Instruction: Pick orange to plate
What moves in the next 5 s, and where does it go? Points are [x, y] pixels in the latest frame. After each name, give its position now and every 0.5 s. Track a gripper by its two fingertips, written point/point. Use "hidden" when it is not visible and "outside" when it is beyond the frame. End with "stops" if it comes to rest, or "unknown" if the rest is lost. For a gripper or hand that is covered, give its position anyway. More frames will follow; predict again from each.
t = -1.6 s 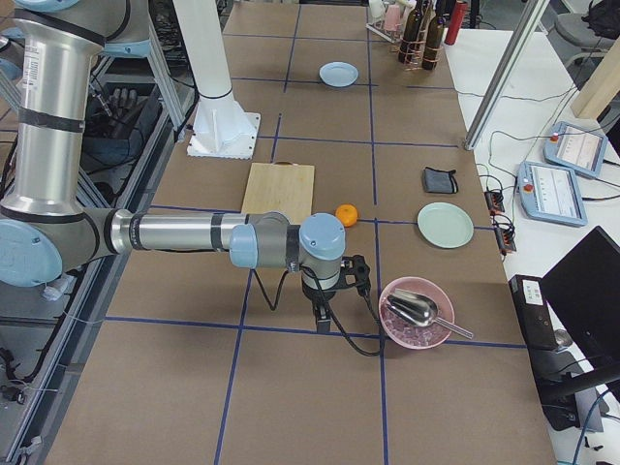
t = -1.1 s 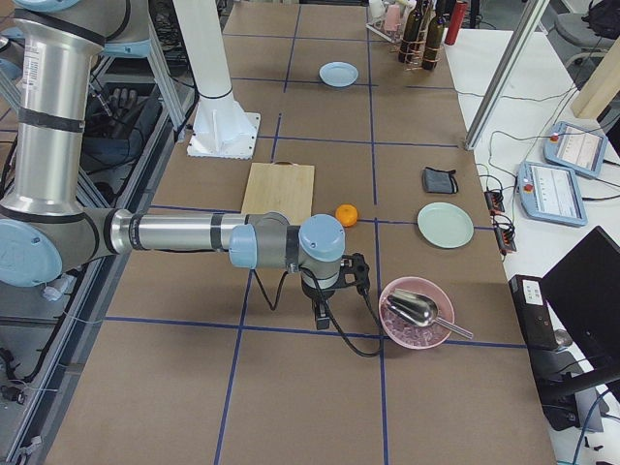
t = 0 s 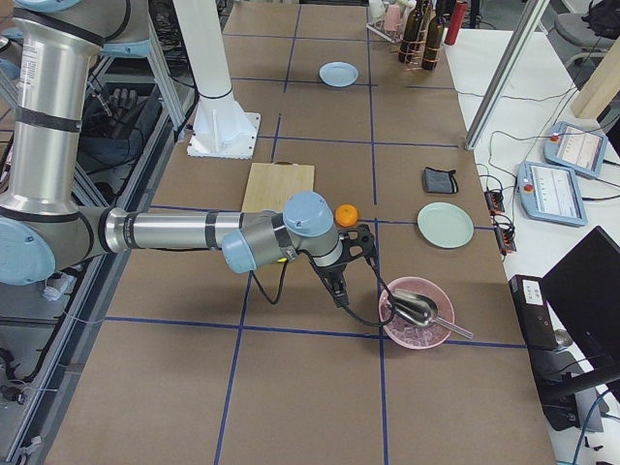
light blue plate: [338, 75] [338, 75] [338, 75] [338, 75] [338, 75] [338, 75] [338, 75] [339, 75] [340, 75] [346, 86] [353, 99]
robot's left gripper: outside outside [346, 16]/[341, 22] [342, 42]/[340, 47] [342, 61]/[341, 66] [342, 62]/[341, 67] [343, 62]/[341, 67] [342, 63]/[341, 67] [342, 65]/[342, 66] [344, 65]/[344, 65] [359, 77]/[359, 78]

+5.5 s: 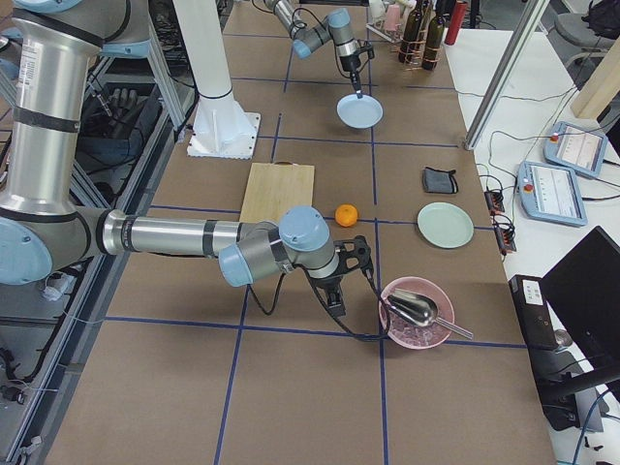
light blue plate: [359, 110] [356, 121] [353, 132] [351, 139] stops
robot's left gripper: [357, 103]/[357, 104] [351, 121]/[351, 121] [348, 119]/[348, 123] [352, 81]/[347, 89] [367, 26]/[358, 35] outside/[357, 4] outside outside stops
robot's right gripper: [334, 276]/[342, 308] [335, 275]/[342, 308] [335, 275]/[342, 308] [334, 276]/[341, 309] [334, 277]/[341, 309] [334, 277]/[341, 310] [333, 279]/[340, 312] [333, 279]/[340, 312] [333, 279]/[340, 312] [331, 278]/[339, 311] [337, 250]/[346, 280]

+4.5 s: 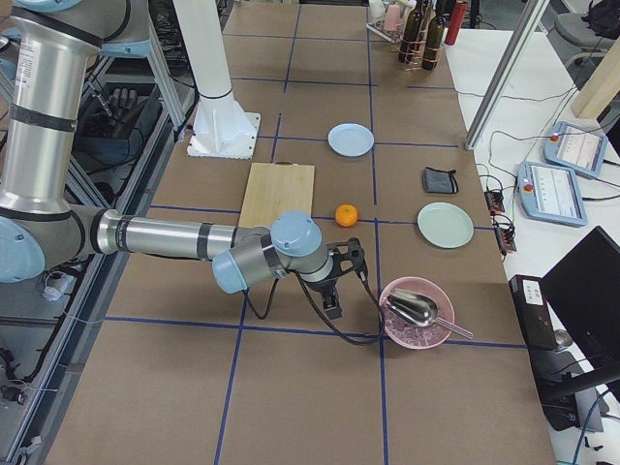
orange: [346, 215] [346, 215] [346, 215] [346, 215] [346, 215] [347, 210] [349, 194] [352, 179] [354, 162] [354, 145] [354, 136]
robot's right gripper: [331, 278]/[339, 310] [337, 249]/[346, 279] [345, 207]/[352, 232] [338, 201]/[344, 222] [341, 204]/[347, 224] [343, 205]/[349, 224] [346, 208]/[351, 227] [351, 194]/[355, 210] [357, 152]/[358, 166] [362, 131]/[361, 143] [357, 133]/[355, 144]

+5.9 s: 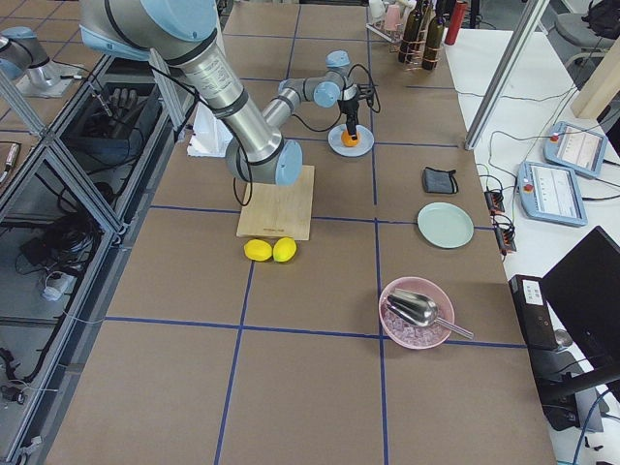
robot's right gripper: [357, 125]/[356, 139] [371, 118]/[372, 133] [384, 147]/[392, 165] [383, 200]/[397, 221] [350, 264]/[362, 291] [338, 281]/[341, 313] [331, 285]/[331, 319] stops

